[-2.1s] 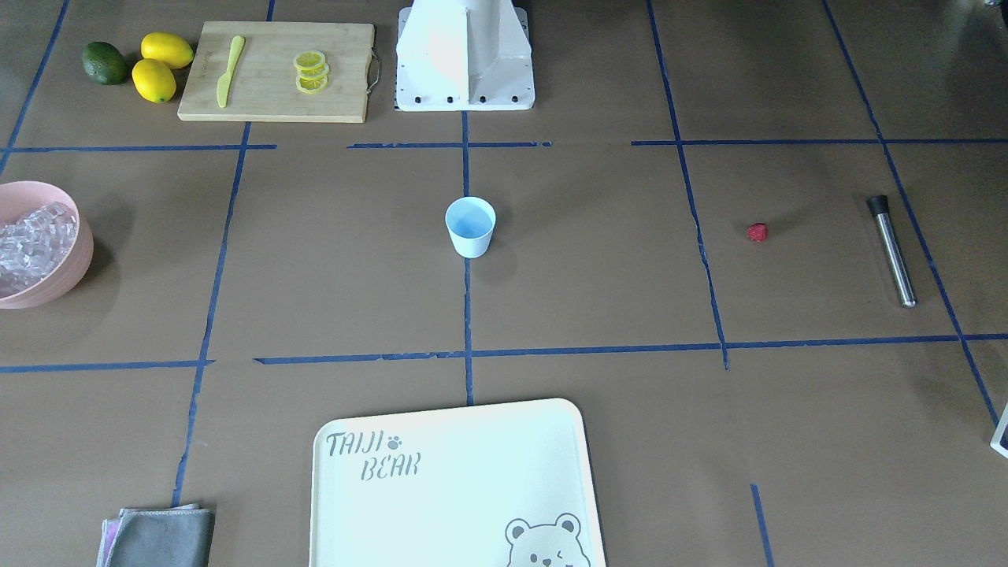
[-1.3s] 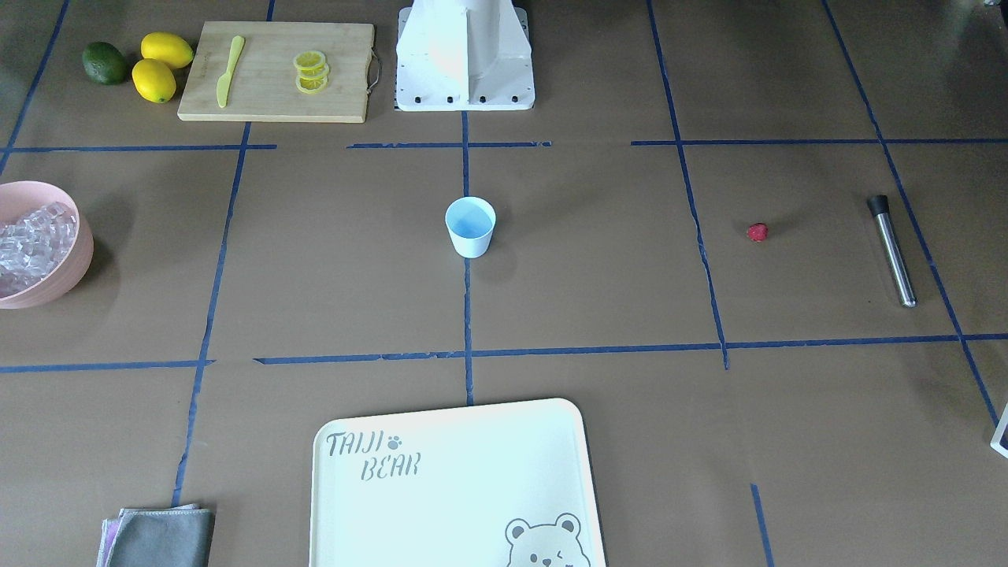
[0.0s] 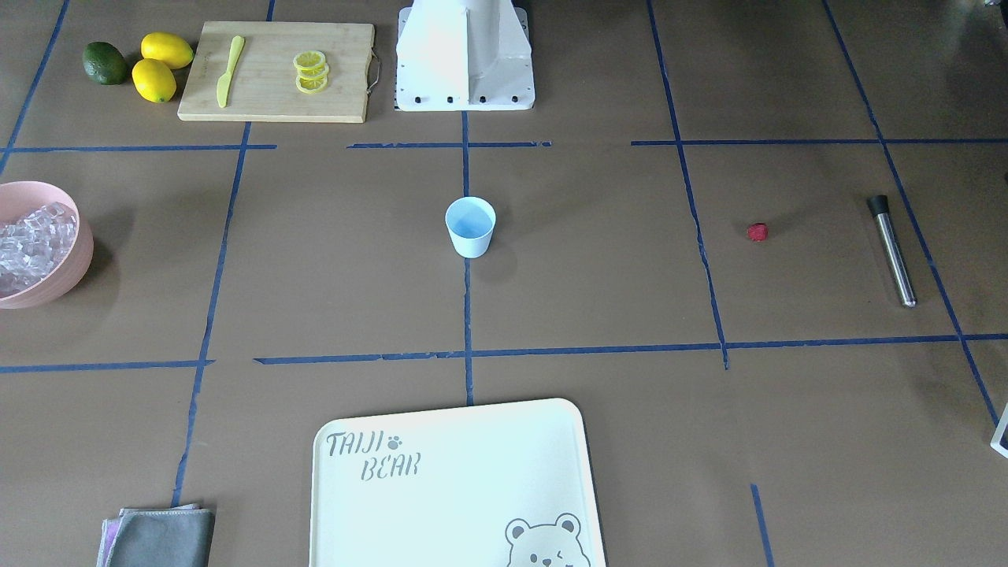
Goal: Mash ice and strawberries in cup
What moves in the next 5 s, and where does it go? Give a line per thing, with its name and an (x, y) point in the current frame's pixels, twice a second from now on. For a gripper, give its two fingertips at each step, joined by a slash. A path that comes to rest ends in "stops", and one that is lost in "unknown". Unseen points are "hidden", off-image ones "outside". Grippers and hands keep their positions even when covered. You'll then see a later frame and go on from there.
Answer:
clear ice cube: (36, 232) (36, 232) (36, 232) (36, 232) (36, 232) (36, 232) (36, 232) (32, 232) (26, 233) (119, 210) (220, 186)
robot's right gripper: outside outside (19, 212)/outside (34, 215)/outside (43, 217)/outside (45, 223)/outside (46, 226)/outside (43, 229)/(1, 230) (35, 230)/(18, 231) (56, 208)/(39, 211) (158, 184)/(143, 188)

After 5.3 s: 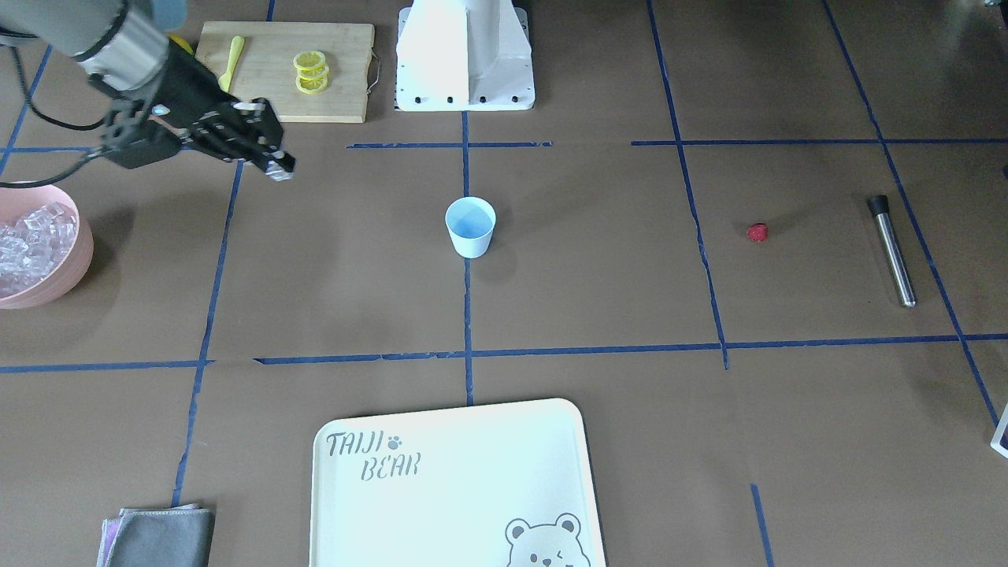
clear ice cube: (279, 172) (376, 185) (468, 200) (471, 233) stops
robot's right gripper: (292, 169)/(277, 172) (467, 177)/(451, 178) (482, 198)/(466, 198) (492, 199)/(457, 199) (457, 199)/(402, 199) (301, 199)/(241, 203) (144, 210)/(79, 210) (70, 218)/(5, 211) (46, 217)/outside (48, 234)/outside (47, 242)/outside

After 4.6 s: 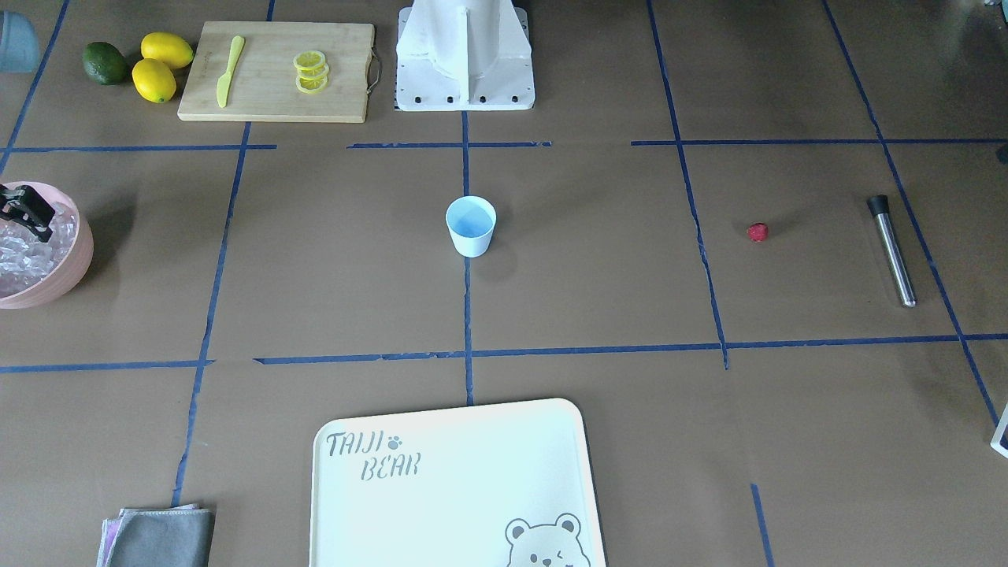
clear ice cube: (38, 247) (38, 247) (38, 247) (31, 242) (36, 234) (172, 212) (308, 190) (428, 186) (457, 205) (467, 219) (474, 230)
robot's right gripper: (48, 236)/outside (48, 244)/outside (45, 246)/outside (31, 246)/(12, 245) (39, 234)/(21, 233) (107, 198)/(91, 198) (302, 166)/(289, 166) (444, 187)/(429, 185) (479, 203)/(464, 201) (486, 203)/(455, 198) (438, 213)/(386, 204)

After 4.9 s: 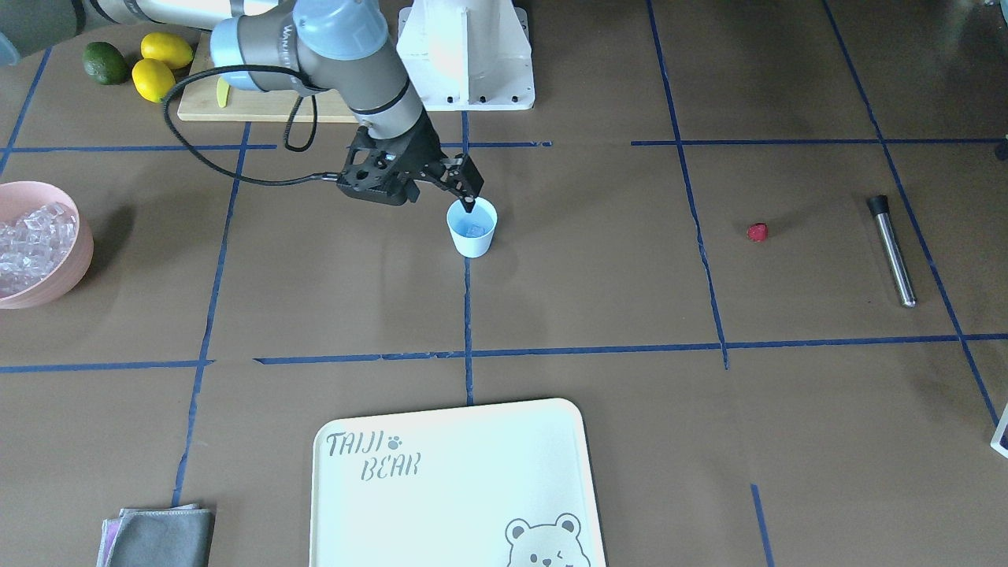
clear ice cube: (22, 257) (22, 257) (22, 257) (22, 257) (22, 257) (22, 257) (22, 257) (22, 257) (22, 257) (30, 249) (53, 227)
robot's right gripper: (468, 208)/(416, 199) (305, 216)/(249, 213) (117, 214)/(51, 221) (32, 224)/outside (25, 229)/outside (28, 237)/outside (42, 240)/outside (48, 241)/outside (43, 247)/(2, 265) (37, 250)/(19, 259) (62, 226)/(43, 235)

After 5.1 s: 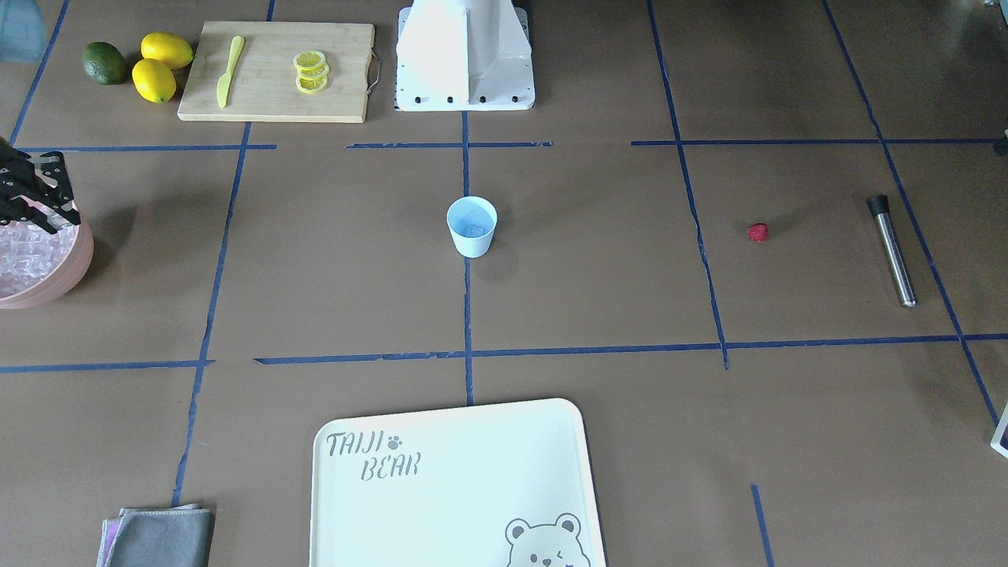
clear ice cube: (60, 221) (198, 208) (336, 196) (446, 189) (456, 205) (465, 221) stops
robot's left gripper: outside/(996, 153) outside/(995, 153) outside/(995, 153) outside/(995, 153) outside/(995, 153) outside/(995, 153) outside/(986, 154) (969, 186)/(917, 176) (857, 214)/(807, 210) (797, 224)/(749, 223) (785, 231)/(737, 231)
robot's right gripper: (79, 220)/(60, 227) (197, 202)/(180, 206) (379, 182)/(363, 183) (463, 193)/(448, 193) (475, 204)/(459, 203) (480, 211)/(459, 211) (477, 199)/(423, 198) (352, 203)/(295, 205) (226, 204)/(165, 210) (197, 203)/(137, 211) (197, 203)/(137, 211)

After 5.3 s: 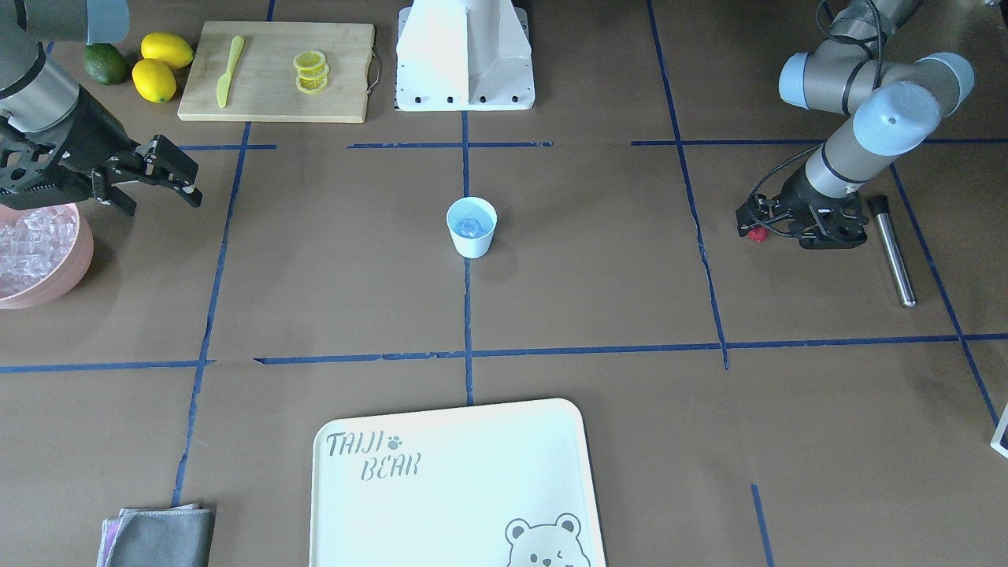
red strawberry: (758, 232) (756, 232) (736, 235) (713, 240) (641, 232) (544, 219) (484, 212) (476, 217) (474, 230) stops
robot's left gripper: (786, 233)/(739, 234) (782, 232)/(735, 233) (774, 234)/(735, 235) (734, 240)/(718, 240) (627, 240)/(611, 240) (515, 219)/(497, 218) (482, 217)/(465, 217) (489, 214)/(455, 213) (569, 222)/(518, 219) (760, 253)/(707, 242) (894, 263)/(841, 253)
robot's right gripper: (198, 202)/(137, 210) (198, 202)/(137, 210) (198, 202)/(137, 210) (197, 202)/(136, 210) (195, 202)/(134, 210) (194, 202)/(134, 210) (195, 202)/(134, 210) (194, 199)/(133, 207) (159, 203)/(96, 211) (74, 203)/(3, 214) (55, 201)/outside

